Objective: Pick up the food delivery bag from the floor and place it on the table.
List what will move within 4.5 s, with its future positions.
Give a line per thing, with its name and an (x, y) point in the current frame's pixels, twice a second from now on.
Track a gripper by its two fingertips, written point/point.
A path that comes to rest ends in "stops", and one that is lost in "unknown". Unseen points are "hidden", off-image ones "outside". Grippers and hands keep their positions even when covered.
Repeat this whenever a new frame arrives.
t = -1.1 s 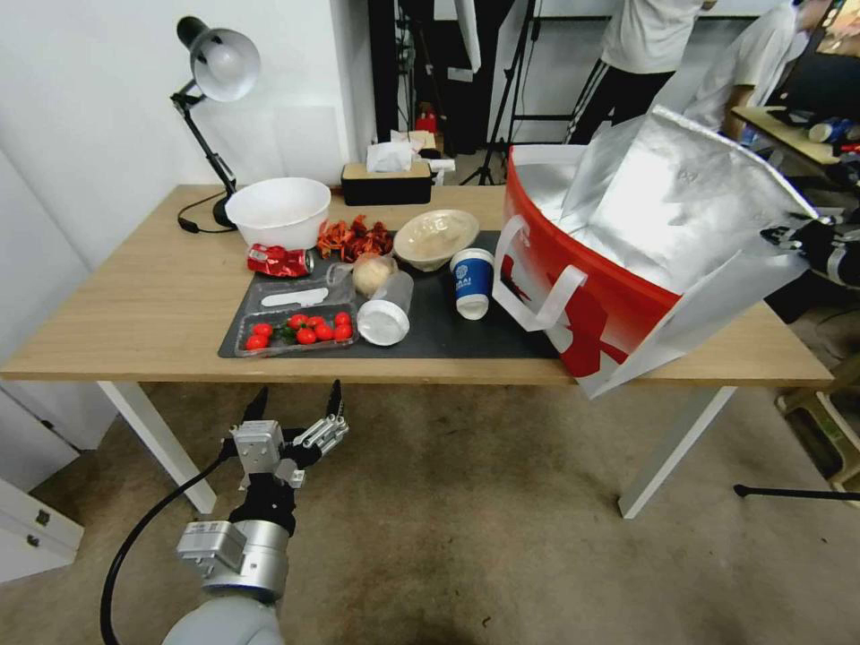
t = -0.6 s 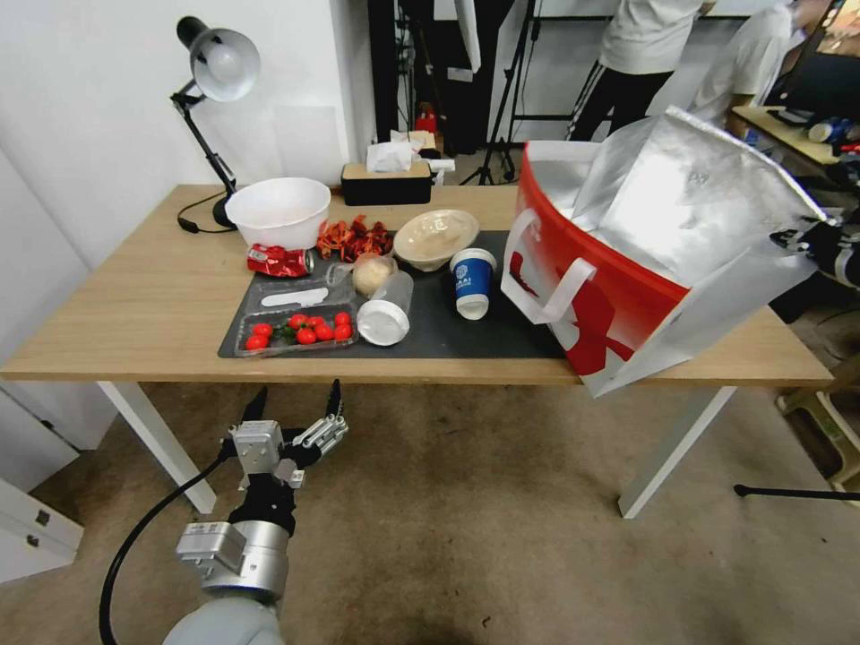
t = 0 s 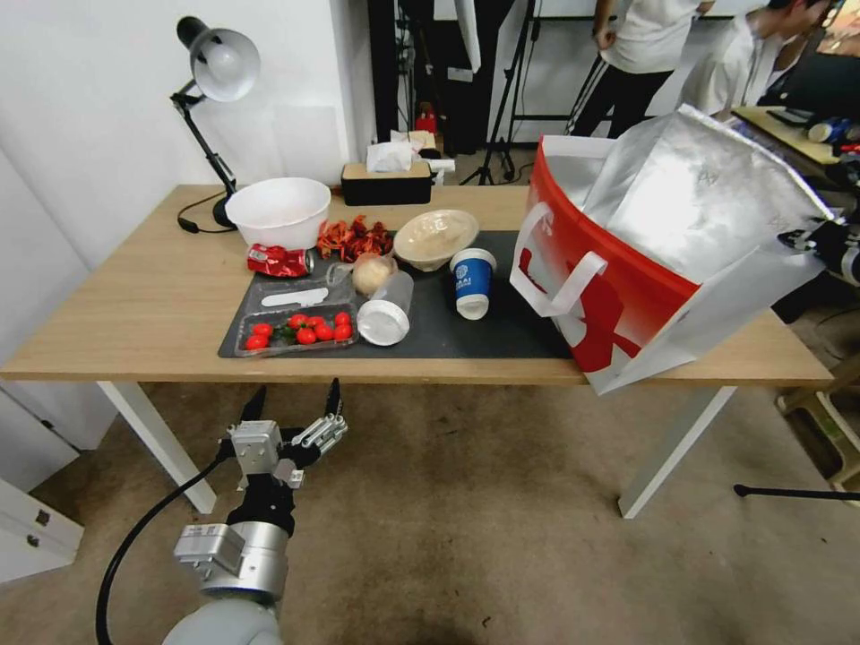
robot's left gripper: (268, 386)/(338, 379) (270, 386)/(339, 380) (271, 388)/(340, 382) (272, 389)/(341, 383) (272, 389)/(342, 382) (267, 382)/(338, 376) (265, 377)/(338, 373) (272, 382)/(345, 381) (279, 395)/(349, 396) (278, 400)/(348, 401)
robot's right gripper: (786, 237)/(786, 237) (791, 223)/(791, 223) (771, 225)/(770, 225) (790, 213)/(773, 199) (826, 205)/(768, 180) (810, 179)/(731, 176) (742, 225)/(661, 235) (740, 332)/(655, 341) (704, 375)/(629, 381) (684, 383)/(614, 388)

